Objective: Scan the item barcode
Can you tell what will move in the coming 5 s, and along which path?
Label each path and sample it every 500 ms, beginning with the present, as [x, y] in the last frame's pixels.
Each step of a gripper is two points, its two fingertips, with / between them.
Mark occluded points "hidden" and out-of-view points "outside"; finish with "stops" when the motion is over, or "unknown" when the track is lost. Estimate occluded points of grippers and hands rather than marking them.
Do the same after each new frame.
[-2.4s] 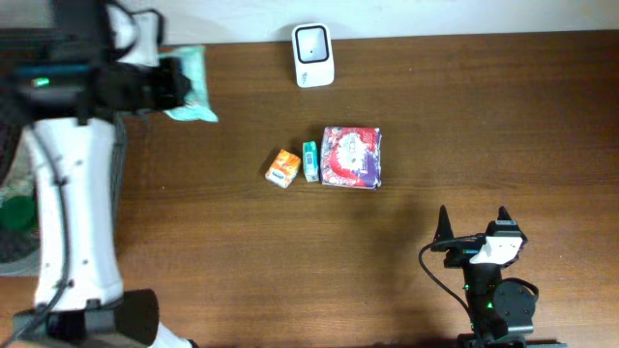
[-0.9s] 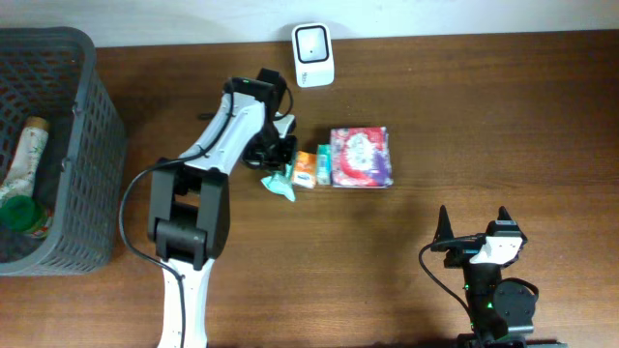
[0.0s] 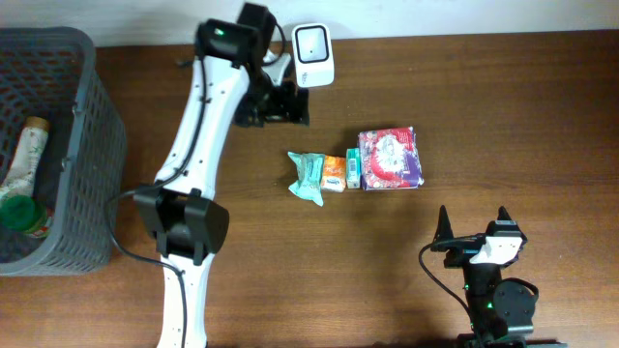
robot's left gripper: [268, 123]/[309, 122] [108, 78]/[160, 61] [10, 136]/[53, 101] [7, 143]/[51, 120] outside/[34, 140] [9, 228]/[44, 188] [4, 235]/[33, 193] [8, 236]/[36, 194] [6, 235]/[34, 193] [15, 229]/[43, 189] [28, 226]/[48, 200]

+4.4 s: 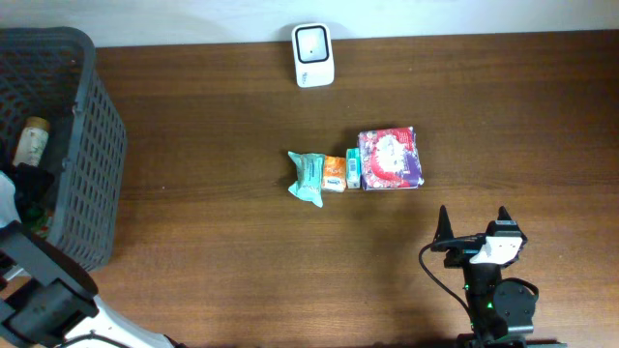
green-lidded jar: [30, 217] [31, 215] [50, 165] [80, 83] [157, 82] [265, 134] stops
robot's left gripper: [14, 232]/[42, 192] [24, 228]/[48, 196] [25, 207]/[42, 182] [37, 100]/[58, 76] [191, 68]/[226, 66] [247, 131]/[277, 133] [251, 130]/[290, 134] [157, 84]/[216, 78] [46, 119]/[95, 87] outside/[24, 110] outside/[44, 156]

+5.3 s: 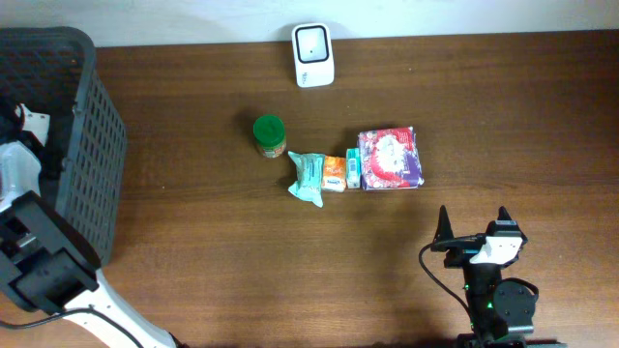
white tube with gold cap: hidden hidden [21, 99] [156, 80] [203, 113] [234, 154] [248, 161] stops
robot's left gripper: [15, 165]/[53, 167] [28, 176]/[32, 176] [38, 123]/[41, 122] [149, 77]/[152, 77] [221, 137]/[224, 136] [238, 164]/[240, 164] [232, 150]/[255, 144] [196, 119]/[232, 110] [162, 153]/[219, 142] [130, 156]/[184, 132] [130, 156]/[184, 132]
robot's right gripper: [447, 208]/[498, 208] [447, 208]/[498, 208] [447, 208]/[498, 208] [447, 208]/[498, 208] [447, 208]/[498, 208] [447, 208]/[498, 208] [447, 208]/[498, 208] [447, 208]/[498, 208] [447, 208]/[498, 208] [447, 208]/[498, 208] [406, 247]/[434, 209]

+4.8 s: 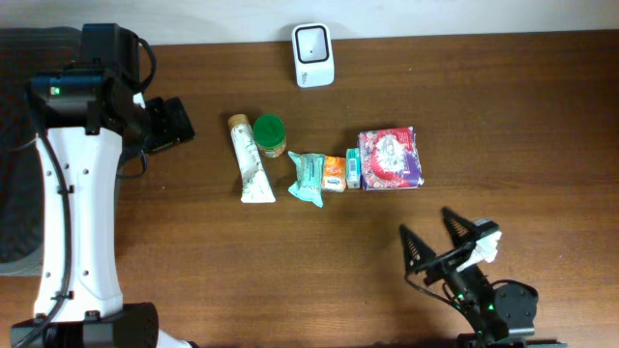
teal soft packet: [308, 178] [308, 178] [308, 178] [308, 178] [308, 178] [308, 178] [308, 178] [308, 178] [300, 179] [270, 182] [264, 182]
small orange pack: [334, 174] [334, 174] [334, 174] [334, 174] [334, 174] [334, 174] [334, 174] [334, 174] [326, 175] [294, 179] [288, 182]
slim teal pack: [353, 168] [353, 168] [353, 168] [353, 168] [353, 168] [353, 168] [353, 168] [353, 168] [345, 169] [312, 175] [308, 178]
red and purple package: [390, 159] [390, 159] [390, 159] [390, 159] [390, 159] [390, 159] [390, 159] [390, 159] [382, 160] [348, 168] [347, 170]
white tube with gold cap: [251, 159] [251, 159] [251, 159] [251, 159] [251, 159] [251, 159] [251, 159] [251, 159] [249, 160] [243, 161] [237, 161]
robot's right gripper: [404, 229]/[439, 212] [439, 258]/[487, 207] [416, 149]/[464, 125] [390, 148]/[427, 141] [404, 145]/[446, 148] [390, 153]/[427, 156] [385, 160]/[421, 164] [412, 139]/[449, 146] [402, 158]/[429, 167] [346, 179]/[365, 178] [368, 170]/[399, 177]

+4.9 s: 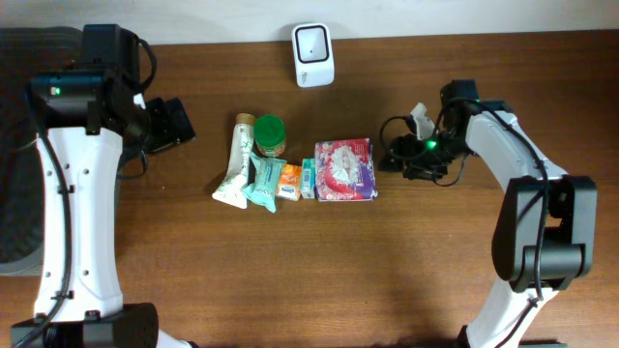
red and purple package: [345, 170] [353, 171] [361, 171] [368, 171] [374, 171] [392, 162] [418, 166] [388, 172] [379, 173] [376, 173] [364, 175]
robot's right gripper: [379, 168]/[402, 174] [362, 177]/[384, 180] [387, 182]/[387, 182] [400, 162]/[431, 173] [385, 160]/[415, 166] [396, 178]/[396, 178] [455, 157]/[456, 157] [332, 176]/[362, 169] [397, 125]/[443, 126] [378, 178]/[402, 188] [380, 127]/[405, 130]

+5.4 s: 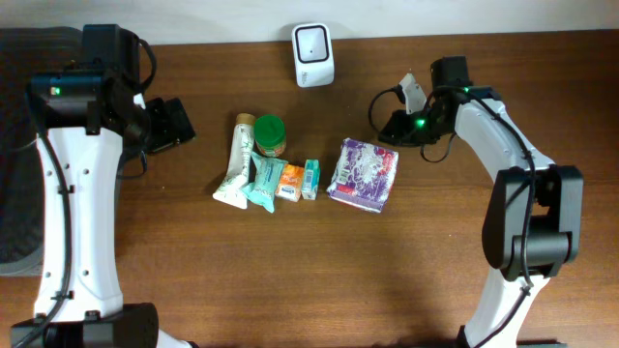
red and purple package: [364, 175] [358, 188] [358, 196] [354, 198] [358, 179] [361, 165] [357, 159] [340, 124] [324, 88] [319, 85] [318, 87]
robot's right gripper: [381, 137]/[383, 137] [391, 177]/[391, 177] [380, 178]/[402, 181] [375, 198]/[378, 198] [387, 160]/[387, 160] [383, 154]/[404, 160] [374, 166]/[374, 166] [363, 80]/[363, 80] [345, 83]/[345, 83] [342, 90]/[342, 90] [339, 90]/[339, 90]

